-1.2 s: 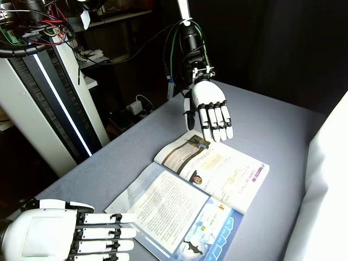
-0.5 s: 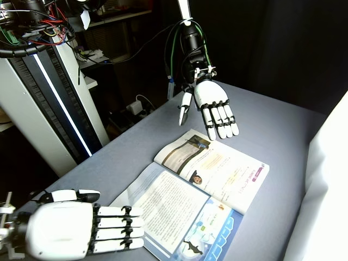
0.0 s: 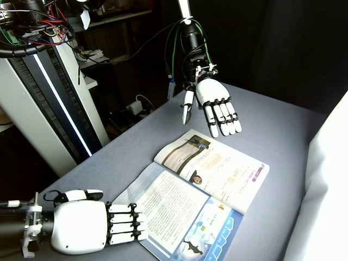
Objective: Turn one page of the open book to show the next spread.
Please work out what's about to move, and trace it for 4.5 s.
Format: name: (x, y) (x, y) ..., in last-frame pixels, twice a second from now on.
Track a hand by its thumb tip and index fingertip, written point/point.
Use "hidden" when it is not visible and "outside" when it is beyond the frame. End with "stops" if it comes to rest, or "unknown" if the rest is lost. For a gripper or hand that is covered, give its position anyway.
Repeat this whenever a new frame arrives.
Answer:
printed book page: (177, 217) (178, 214) (192, 194) (207, 175) (216, 167) (214, 164) (211, 169) stops
left robot hand: (102, 194)/(144, 208) (108, 191)/(149, 206) (129, 175)/(167, 185) (149, 153)/(185, 156) (155, 117)/(194, 110) (142, 99)/(181, 85) (123, 114)/(169, 107) (111, 144)/(159, 152) (102, 159)/(149, 175) (96, 162)/(140, 179)
right robot hand: (184, 123)/(215, 136) (187, 121)/(219, 132) (193, 121)/(219, 132) (197, 121)/(218, 134) (193, 121)/(216, 135) (196, 121)/(220, 132) (202, 113)/(226, 119) (200, 111)/(223, 114) (196, 113)/(221, 114) (193, 116)/(220, 116)

